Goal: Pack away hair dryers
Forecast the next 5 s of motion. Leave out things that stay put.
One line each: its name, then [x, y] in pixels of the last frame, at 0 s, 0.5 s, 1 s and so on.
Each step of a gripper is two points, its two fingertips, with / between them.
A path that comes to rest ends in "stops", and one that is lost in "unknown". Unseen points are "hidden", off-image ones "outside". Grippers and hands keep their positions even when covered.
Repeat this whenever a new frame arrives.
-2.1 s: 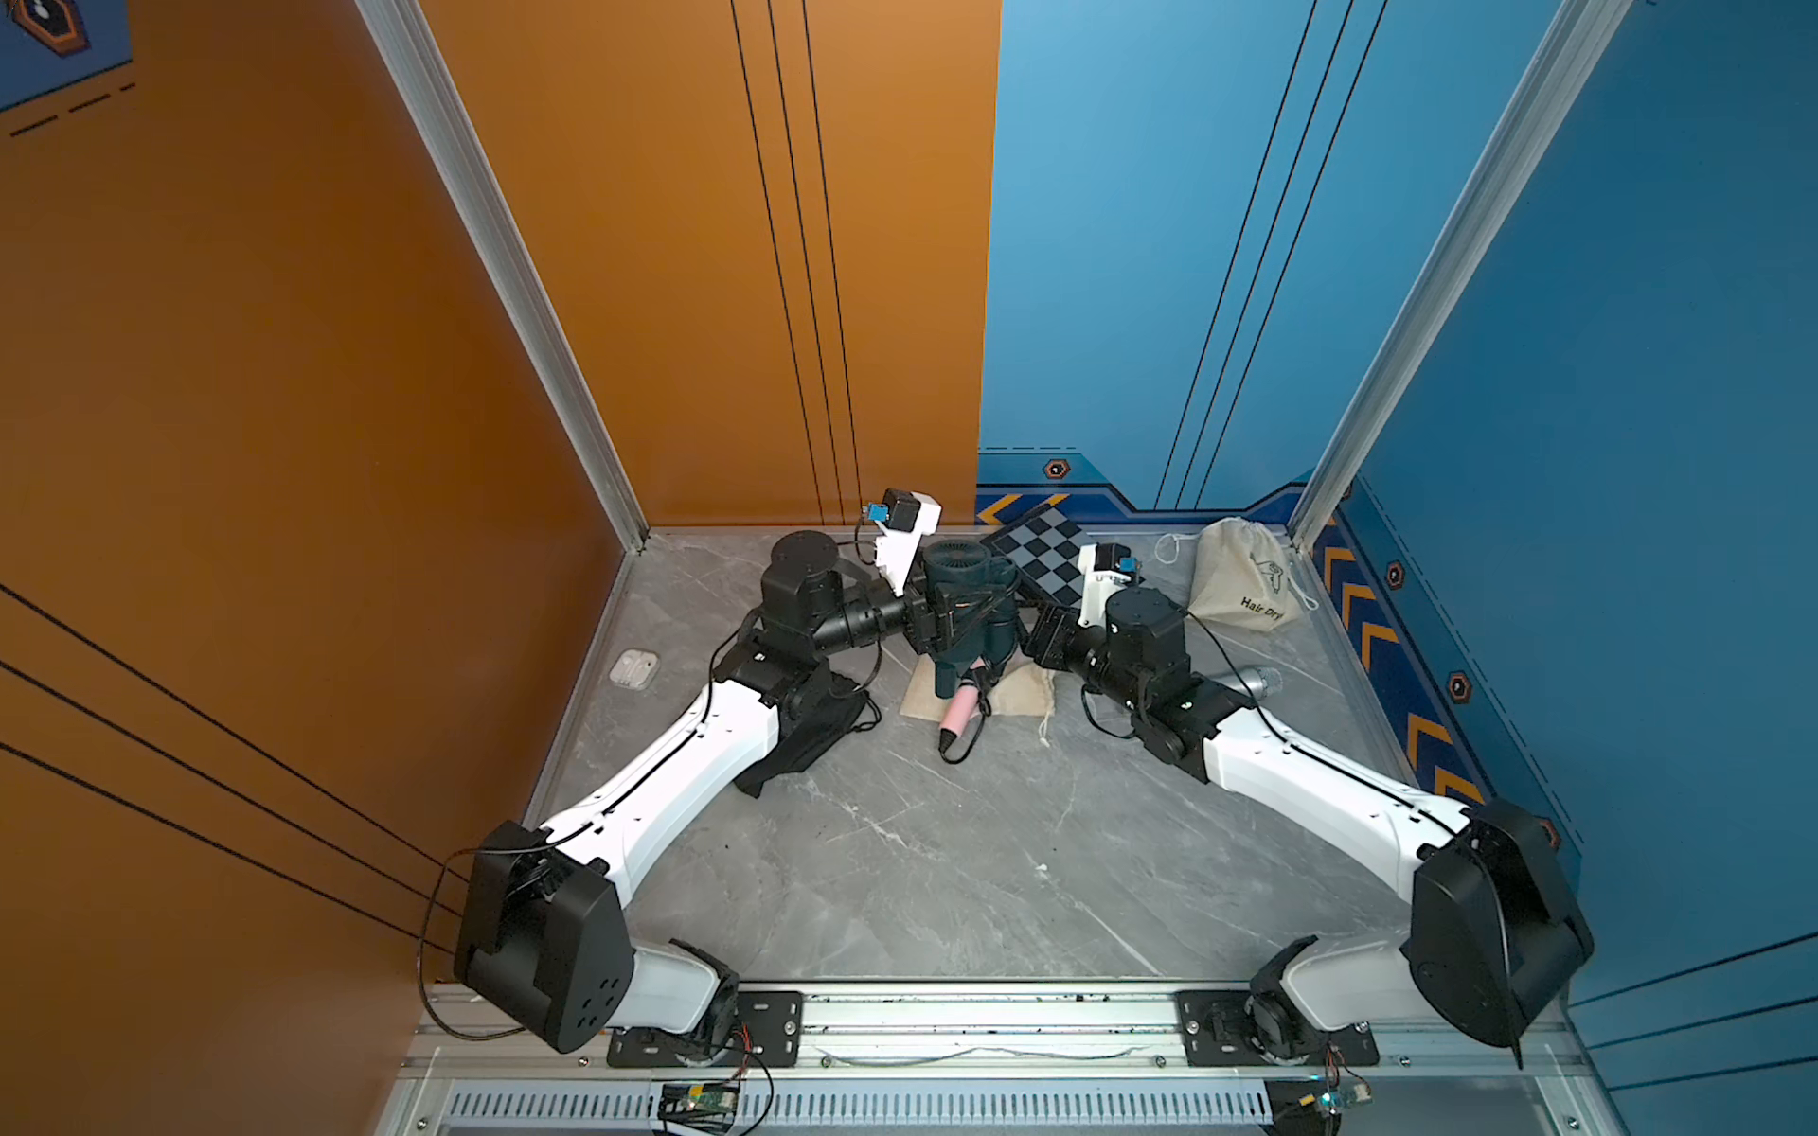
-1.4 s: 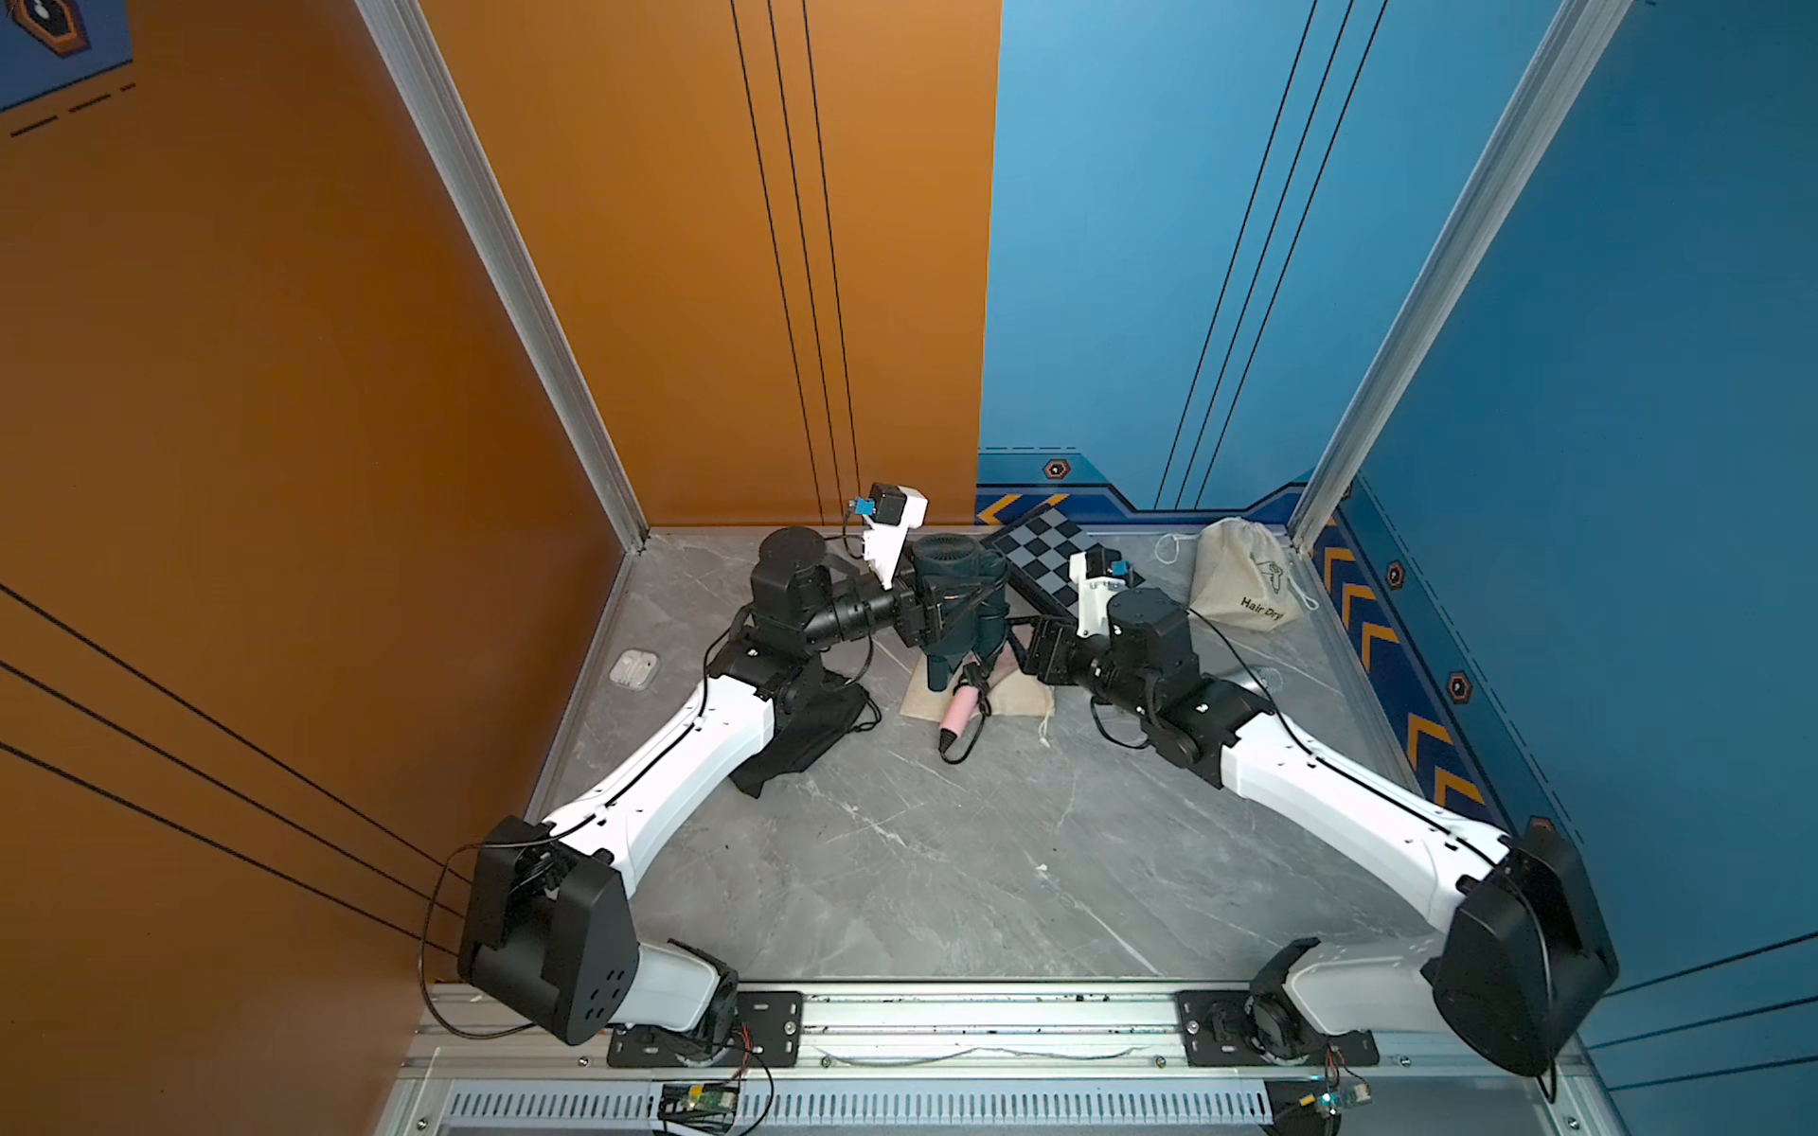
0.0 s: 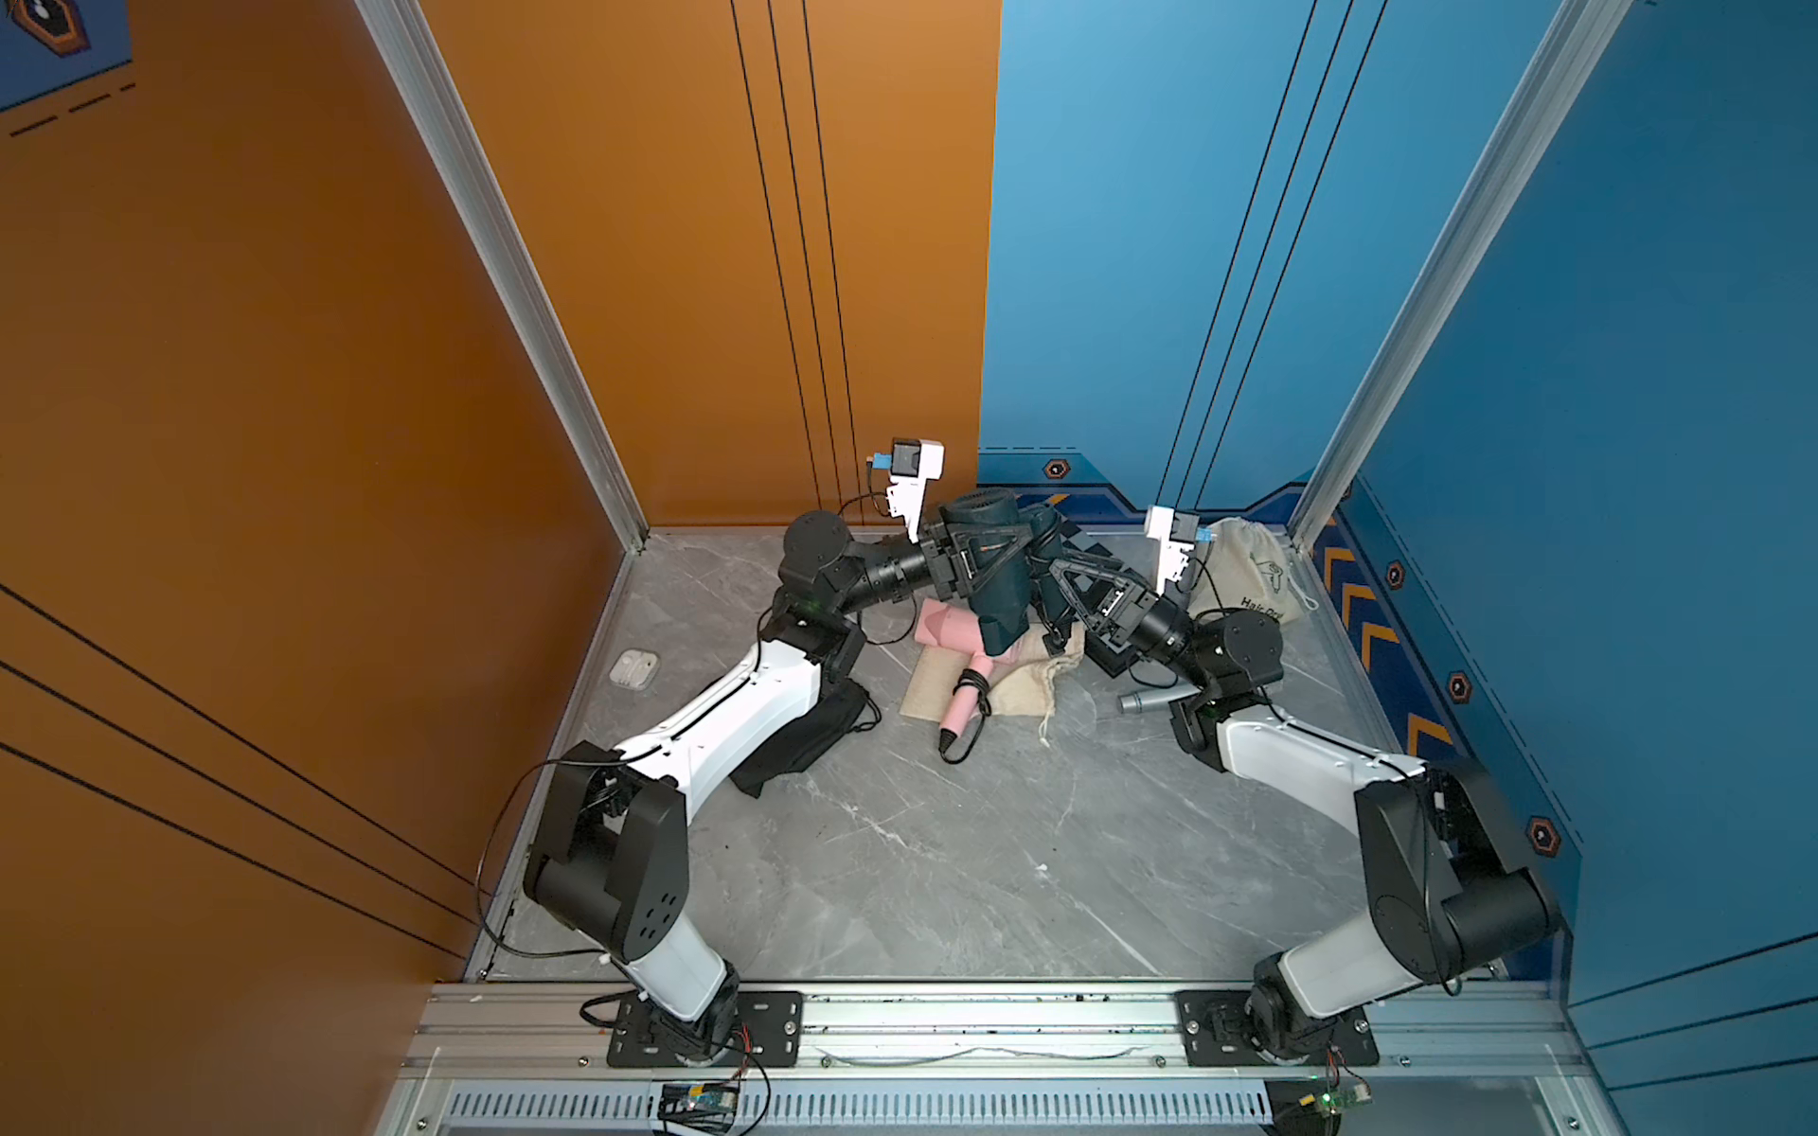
dark green hair dryer: [1006, 565] [1006, 563] [1010, 565] [1066, 563] [1083, 584] [1086, 612] [1090, 639] [1067, 667] [1038, 696] [1008, 724] [966, 741]
black drawstring bag: [795, 724] [795, 724] [795, 724] [795, 724] [796, 721] [797, 717] [798, 714] [816, 703] [838, 691] [861, 679] [866, 673]
robot's left gripper: [1017, 515]/[1031, 533] [1019, 515]/[1032, 532] [1019, 507]/[1033, 526] [936, 500]/[972, 517] [888, 594]/[952, 604] [797, 655]/[861, 650] [807, 688]/[864, 677] [835, 661]/[837, 662] [842, 664]/[844, 665] [864, 675]/[866, 676] [875, 665]/[877, 666]
robot's right gripper: [1052, 565]/[1050, 554] [1036, 570]/[1035, 563] [1043, 564]/[1042, 556] [1090, 557]/[1100, 556] [1165, 604]/[1189, 613] [1151, 630]/[1178, 636] [1104, 637]/[1132, 637] [1105, 636]/[1133, 635] [1089, 651]/[1117, 649] [1019, 712]/[1042, 708] [971, 728]/[994, 725]

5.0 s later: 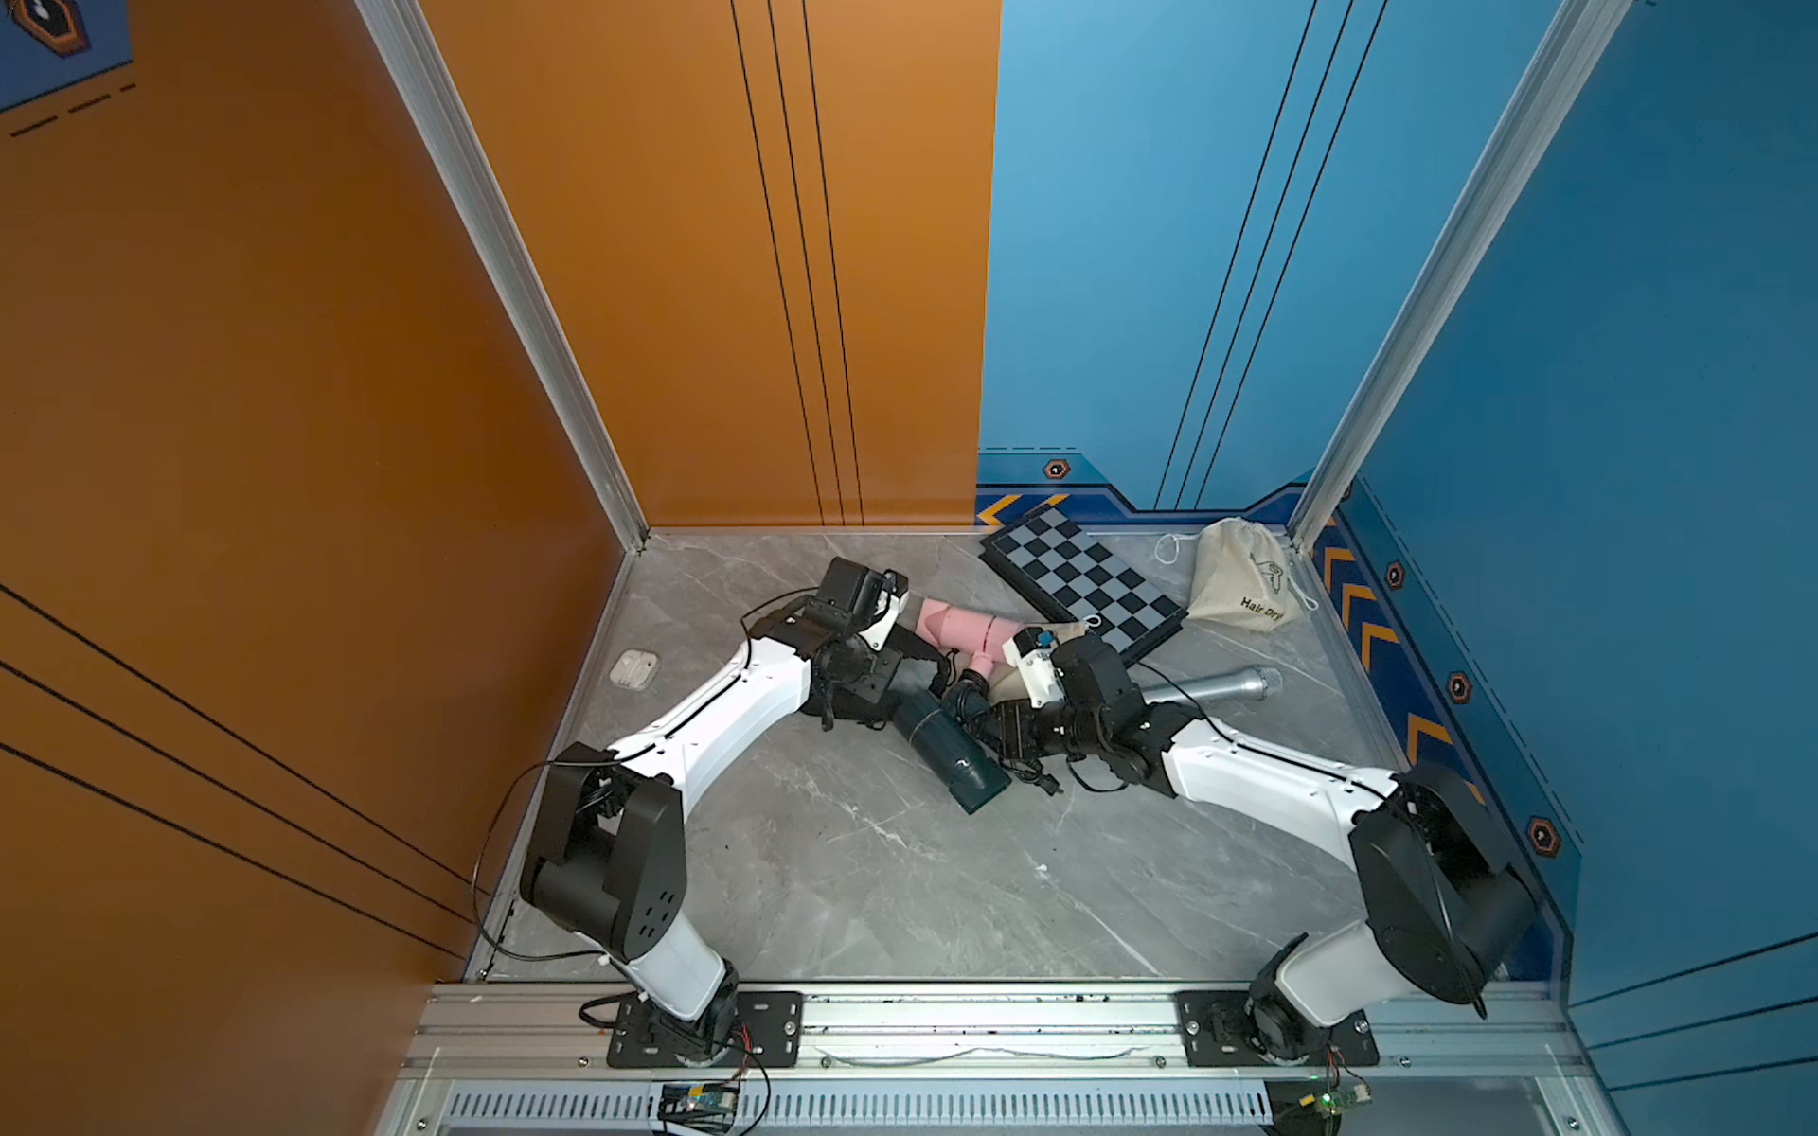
dark green hair dryer: [966, 741] [958, 729] [949, 729] [936, 732] [939, 723] [952, 707] [948, 711] [941, 720] [967, 710] stops
robot's left gripper: [875, 665]/[877, 666] [876, 671]/[878, 673] [888, 671]/[890, 673] [901, 668]/[903, 669] [915, 673]/[917, 674] [904, 669]/[906, 670] [909, 669]/[911, 670] [912, 659]/[914, 660] [880, 645]/[882, 646] [886, 654]/[888, 654] [899, 662]/[901, 663]
robot's right gripper: [971, 728]/[994, 725] [969, 712]/[992, 710] [953, 716]/[976, 713] [940, 722]/[963, 719] [931, 709]/[952, 707] [956, 688]/[978, 688] [952, 688]/[975, 688] [935, 708]/[958, 706] [978, 690]/[1003, 687] [978, 708]/[1003, 704] [965, 697]/[991, 692]

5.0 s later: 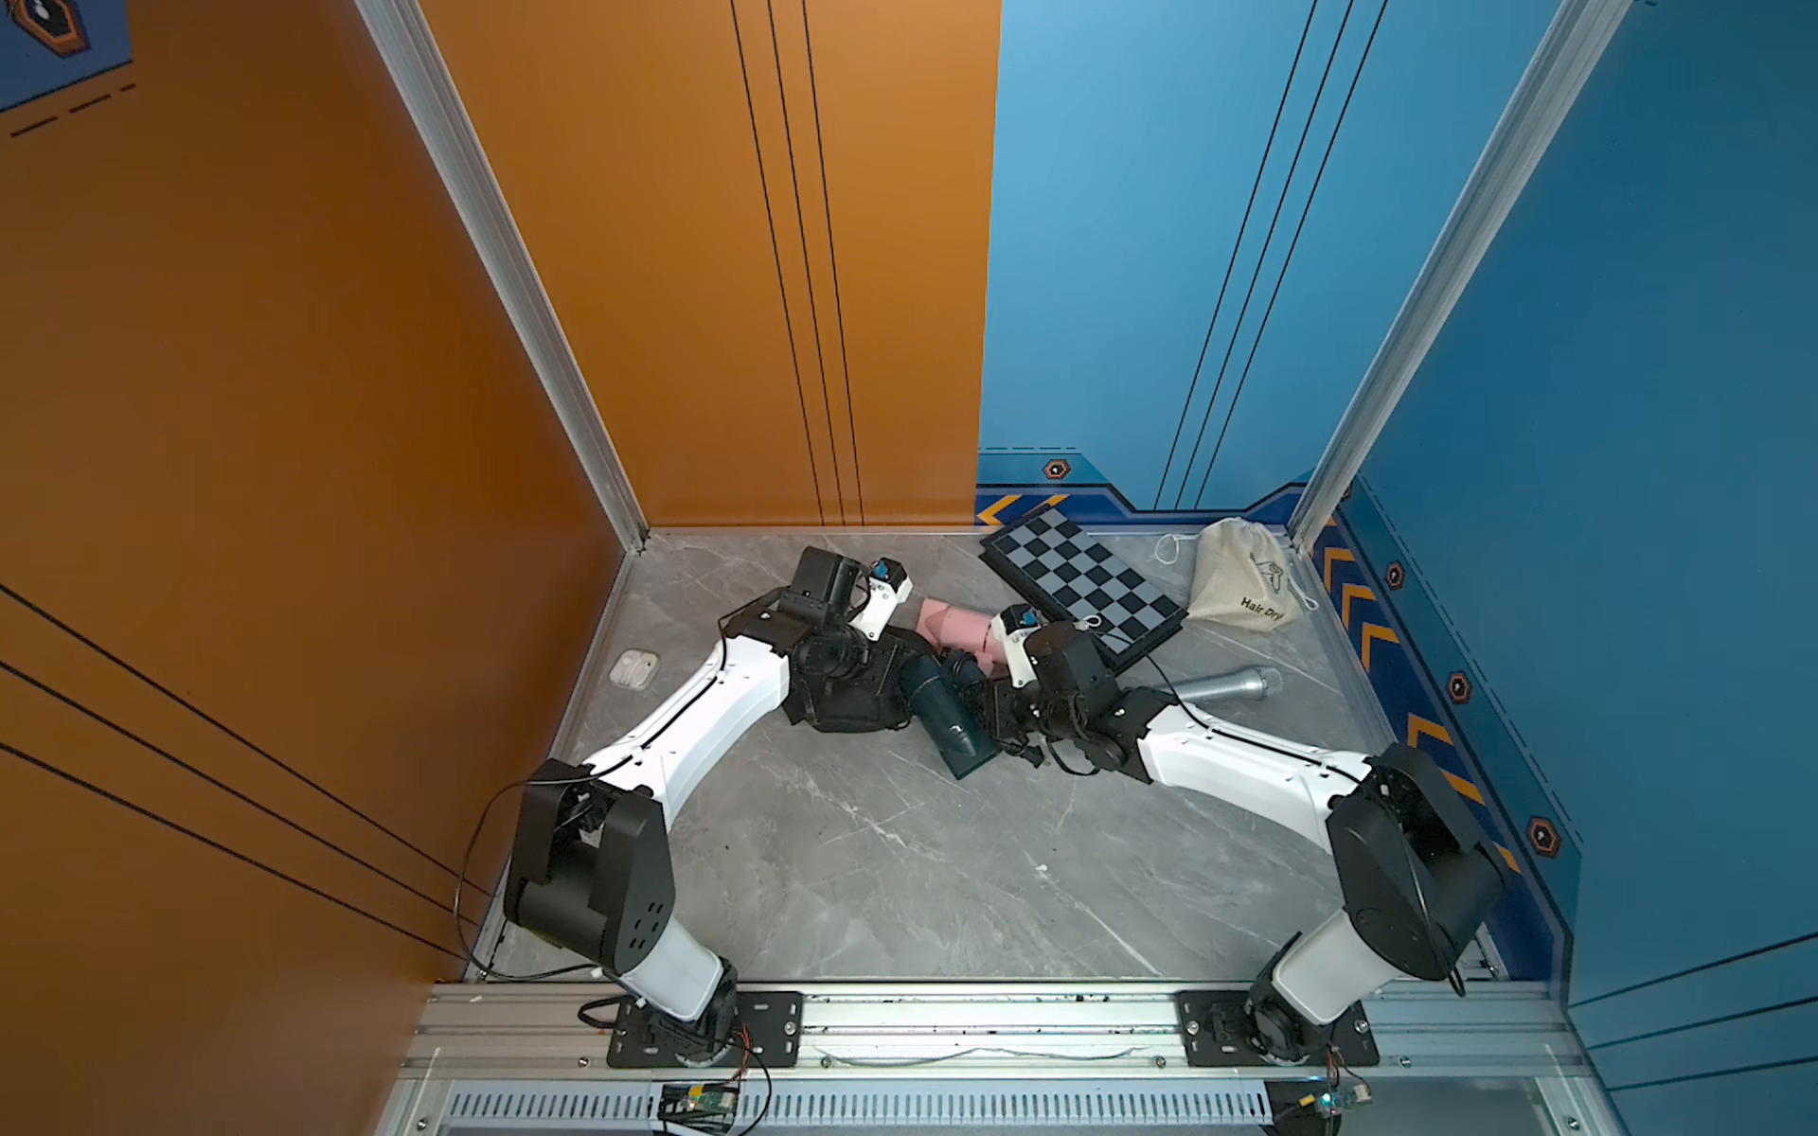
dark green hair dryer: [960, 710] [969, 701] [997, 696] [1013, 708] [1020, 716] [990, 728] [936, 739] [907, 741] [889, 753] [879, 757] [871, 751]
black drawstring bag: [852, 676] [852, 687] [832, 690] [818, 685] [810, 683] [816, 686] [829, 690] [826, 691] stops
robot's left gripper: [899, 662]/[901, 663] [897, 674]/[899, 674] [848, 685]/[856, 689] [829, 657]/[886, 682] [816, 694]/[863, 716] [826, 681]/[828, 682] [828, 683]/[830, 684] [830, 691]/[832, 692] [834, 677]/[836, 677] stops
robot's right gripper: [965, 697]/[991, 692] [973, 688]/[999, 682] [1005, 682]/[1032, 676] [1022, 698]/[1049, 693] [1033, 703]/[1060, 698] [1007, 715]/[1033, 709] [939, 723]/[963, 716] [907, 724]/[930, 716] [891, 734]/[914, 726] [881, 744]/[903, 735] [879, 728]/[900, 721]

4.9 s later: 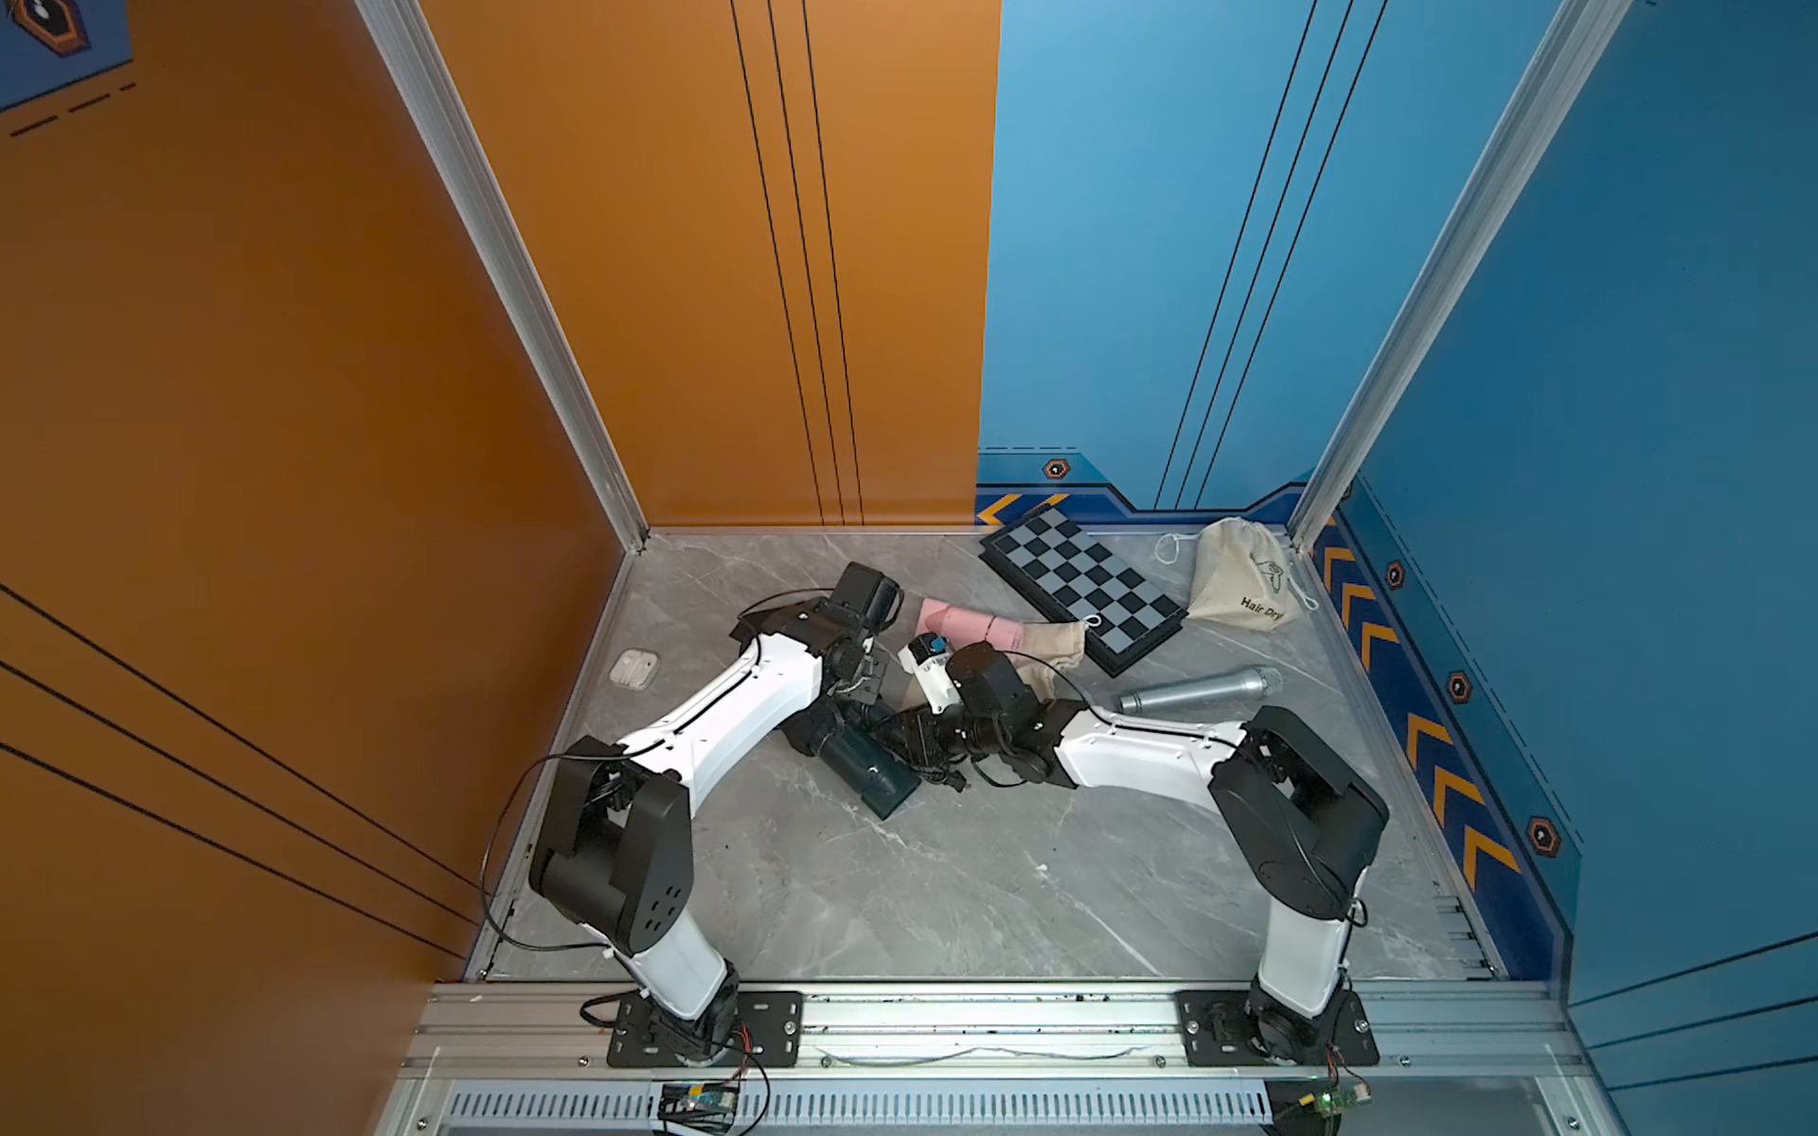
dark green hair dryer: [872, 753] [866, 744] [892, 721] [886, 730] [881, 738] [903, 687] hidden hidden hidden hidden hidden
black drawstring bag: [812, 684] [824, 682] [858, 665] [851, 670] [844, 676] [875, 636] [872, 673] [886, 643] [873, 668] [853, 678] [833, 672]
robot's left gripper: [844, 672]/[846, 673] [857, 667]/[859, 667] [856, 676]/[858, 676] [861, 676]/[863, 677] [882, 667]/[884, 667] [874, 679]/[876, 680] [892, 674]/[894, 674] [899, 673]/[902, 674] [895, 688]/[896, 689] [859, 655]/[861, 655] [838, 648]/[840, 648]
robot's right gripper: [878, 735]/[900, 727] [873, 723]/[893, 718] [902, 696]/[921, 696] [900, 718]/[921, 716] [886, 718]/[905, 716] [913, 660]/[930, 666] [888, 660]/[907, 666] [898, 639]/[915, 650] [877, 652]/[895, 664] [871, 659]/[895, 672] [859, 663]/[891, 680]

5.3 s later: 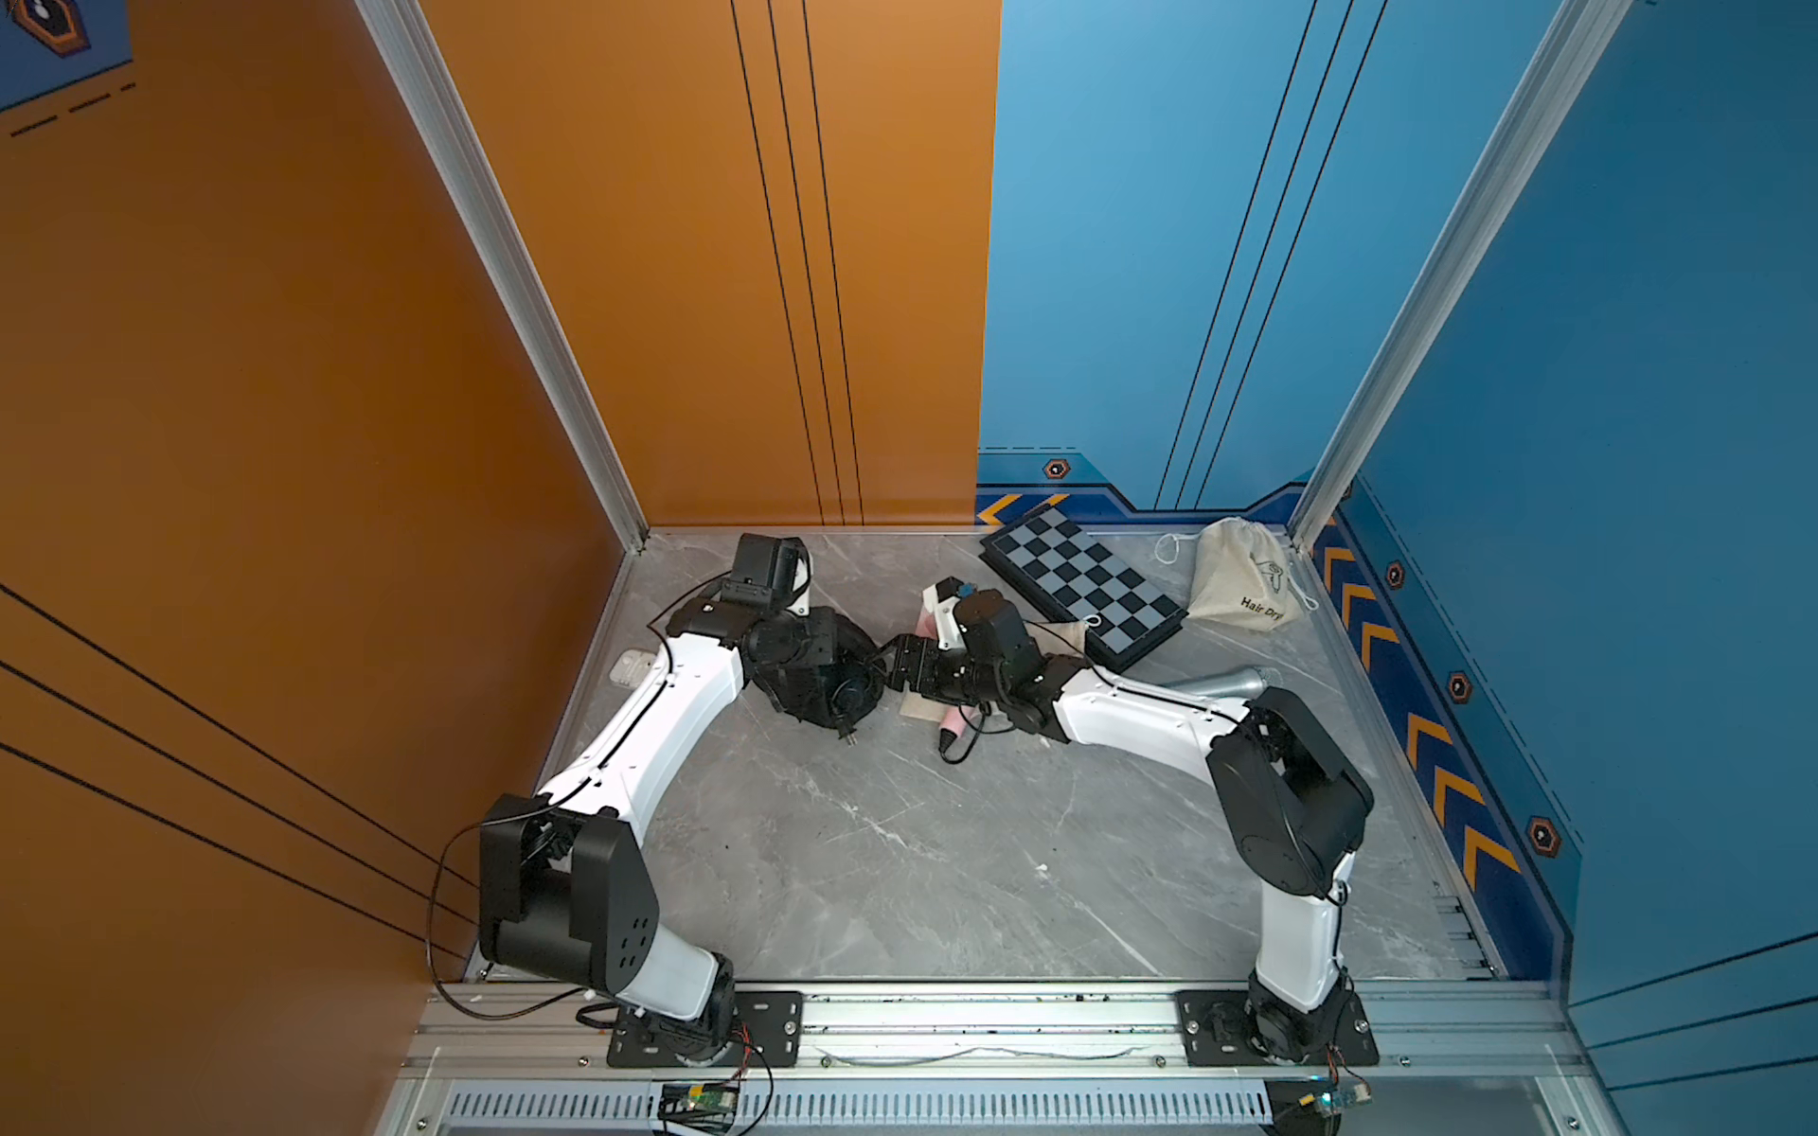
black drawstring bag: [821, 667] [821, 665] [818, 665] [813, 665] [821, 649] [840, 645] [860, 638] [881, 631] [881, 620] [868, 607] [860, 596]
robot's left gripper: [821, 640]/[822, 639] [820, 638]/[822, 638] [820, 634]/[822, 634] [823, 634]/[824, 634] [805, 618]/[807, 618] [790, 606]/[801, 604] [768, 624]/[797, 618] [788, 644]/[816, 639] [799, 651]/[823, 645] [824, 632]/[826, 632] [804, 560]/[805, 559]
robot's right gripper: [866, 663]/[904, 674] [903, 694]/[942, 683] [858, 675]/[898, 652] [835, 645]/[874, 623] [850, 606]/[851, 605] [854, 581]/[855, 581] [895, 573]/[896, 573] [893, 574]/[894, 575] [893, 567]/[894, 567] [894, 568]/[895, 568] [918, 557]/[918, 558]

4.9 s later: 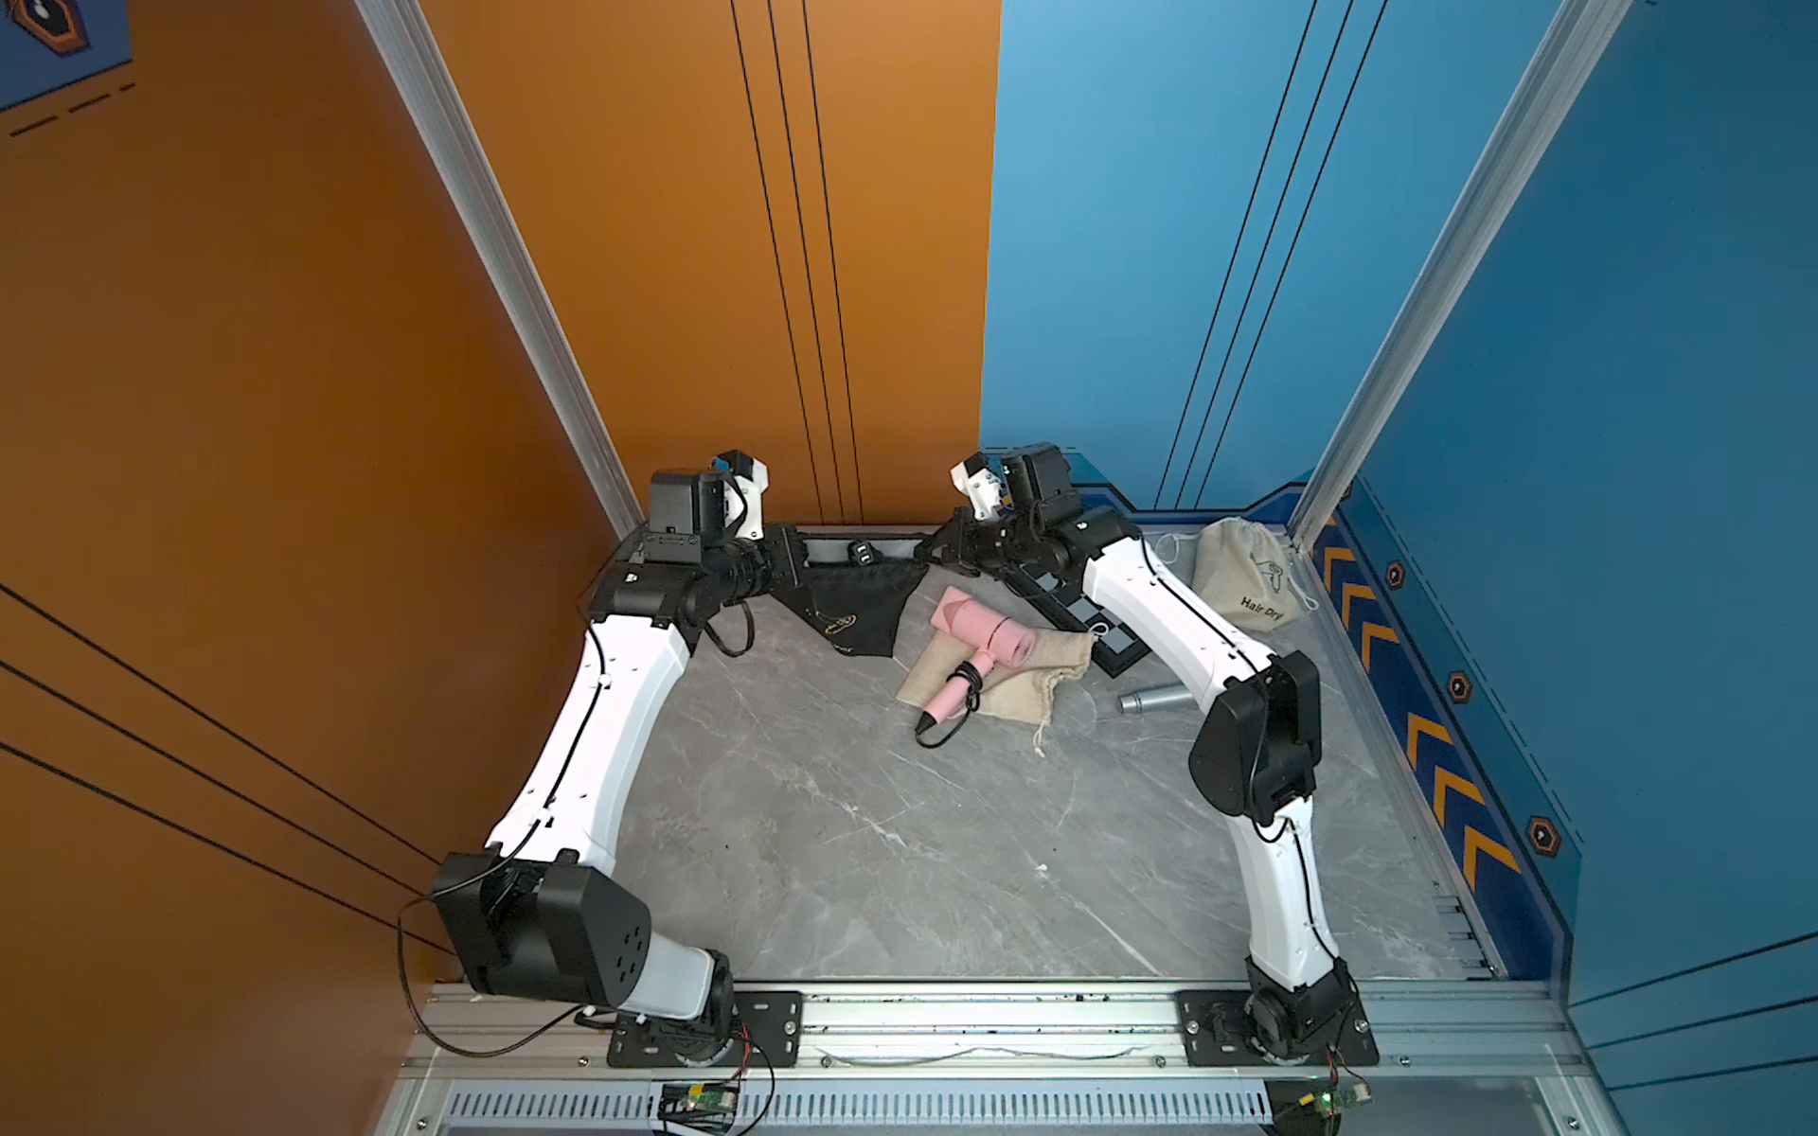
black drawstring bag: [858, 596] [867, 593] [877, 589] [869, 586] [871, 559] [867, 563] [830, 613] [789, 643] stops
robot's right gripper: [918, 552]/[919, 553] [907, 557]/[908, 558] [911, 537]/[912, 538] [903, 532]/[904, 533] [908, 508]/[909, 508] [901, 515]/[902, 515] [895, 536]/[901, 537] [890, 537]/[908, 541] [885, 642]/[909, 643] [871, 628]/[893, 627] [864, 656]/[885, 655]

